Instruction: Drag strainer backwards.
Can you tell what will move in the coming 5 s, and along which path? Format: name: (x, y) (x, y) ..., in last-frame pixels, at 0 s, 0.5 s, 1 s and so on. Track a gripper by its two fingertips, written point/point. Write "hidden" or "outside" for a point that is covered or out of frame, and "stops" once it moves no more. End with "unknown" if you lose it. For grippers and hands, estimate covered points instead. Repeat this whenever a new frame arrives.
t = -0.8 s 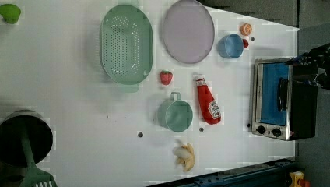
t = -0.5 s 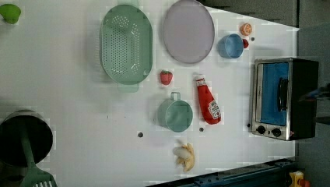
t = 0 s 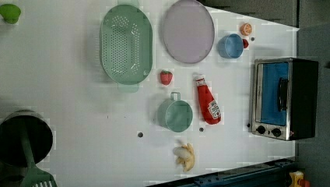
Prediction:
green oval strainer: (126, 45) (126, 45) (126, 45) (126, 45) (126, 49) (124, 52) (123, 57) (125, 68) (126, 80) (127, 96) (127, 110)
black robot gripper: outside (161, 65)/(179, 87) (144, 60)/(157, 85) (125, 48)/(132, 74) (121, 50)/(123, 72) (119, 57)/(122, 82) (117, 65)/(121, 91) (117, 75)/(121, 102) (116, 87)/(120, 115) (113, 102)/(118, 130) (111, 115)/(117, 142)

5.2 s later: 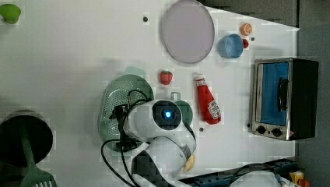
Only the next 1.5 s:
green oval strainer: (126, 114) (125, 120) (124, 125) (124, 129)
black robot gripper: (109, 118)/(116, 146) (113, 118)/(120, 145) (117, 115)/(126, 142) (120, 113)/(129, 139)

